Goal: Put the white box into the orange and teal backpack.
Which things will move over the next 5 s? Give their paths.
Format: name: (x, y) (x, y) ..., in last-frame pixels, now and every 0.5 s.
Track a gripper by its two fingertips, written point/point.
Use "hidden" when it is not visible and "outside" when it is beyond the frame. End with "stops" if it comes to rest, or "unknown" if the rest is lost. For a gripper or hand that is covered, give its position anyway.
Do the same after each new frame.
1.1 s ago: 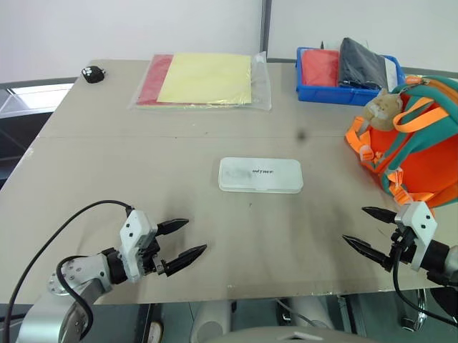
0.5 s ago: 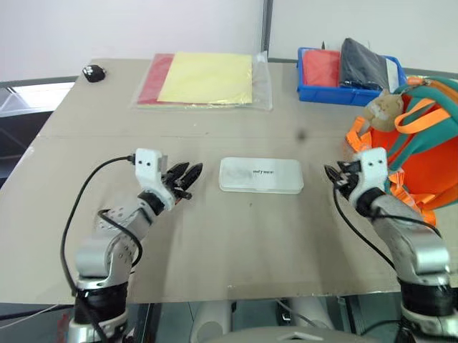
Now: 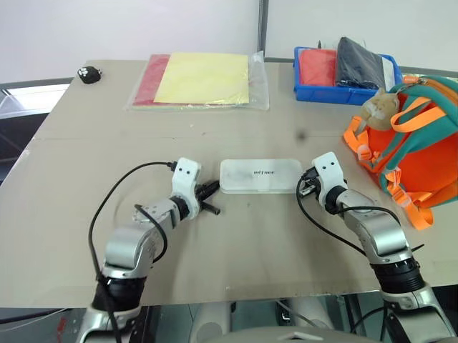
white plastic box: (262, 177) (248, 192) (248, 192) (236, 193) (242, 179) (253, 157) (263, 136) (213, 129) (159, 126) (155, 99) (211, 131)
orange and teal backpack: (418, 143) (418, 143) (418, 143) (418, 143) (417, 141) (416, 139) (415, 136) (355, 132) (292, 132) (296, 135) (300, 137)
tan plush keychain: (382, 111) (382, 111) (382, 111) (382, 111) (381, 108) (380, 102) (379, 97) (314, 113) (250, 137) (260, 146) (261, 156)
left gripper: (218, 182)/(220, 184) (185, 214)/(190, 215) (200, 196)/(198, 197) (222, 194)/(217, 198) (234, 180)/(229, 185) (245, 160)/(241, 165) (256, 140)/(253, 145) (209, 136)/(206, 142) (158, 137)/(155, 144) (155, 113)/(152, 120) (205, 147)/(200, 145)
right gripper: (302, 180)/(300, 183) (295, 196)/(293, 199) (298, 184)/(296, 187) (282, 184)/(280, 188) (305, 170)/(303, 174) (344, 140)/(341, 145) (383, 111)/(379, 116) (323, 118)/(323, 121) (270, 144)/(273, 147) (284, 150)/(286, 153) (284, 150)/(286, 153)

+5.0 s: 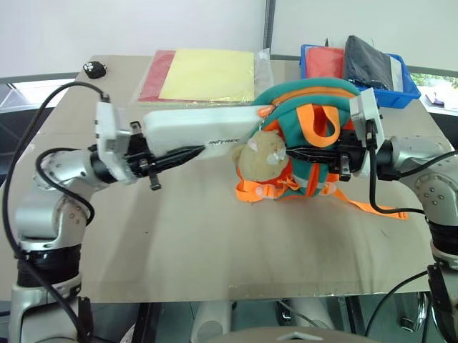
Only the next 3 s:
orange and teal backpack: (300, 137) (288, 137) (284, 136) (288, 134) (289, 129) (294, 122) (303, 119)
tan plush keychain: (261, 156) (247, 156) (249, 151) (266, 147) (244, 147) (216, 158) (233, 169)
left gripper: (205, 147)/(200, 145) (242, 136)/(239, 135) (259, 133)/(255, 135) (272, 139)/(267, 145) (246, 143)/(241, 148) (216, 154)/(213, 159) (235, 165)/(232, 170)
right gripper: (284, 150)/(286, 153) (278, 145)/(280, 149) (282, 143)/(284, 146) (293, 140)/(294, 144) (307, 129)/(308, 133) (325, 105)/(325, 110) (327, 93)/(327, 98)

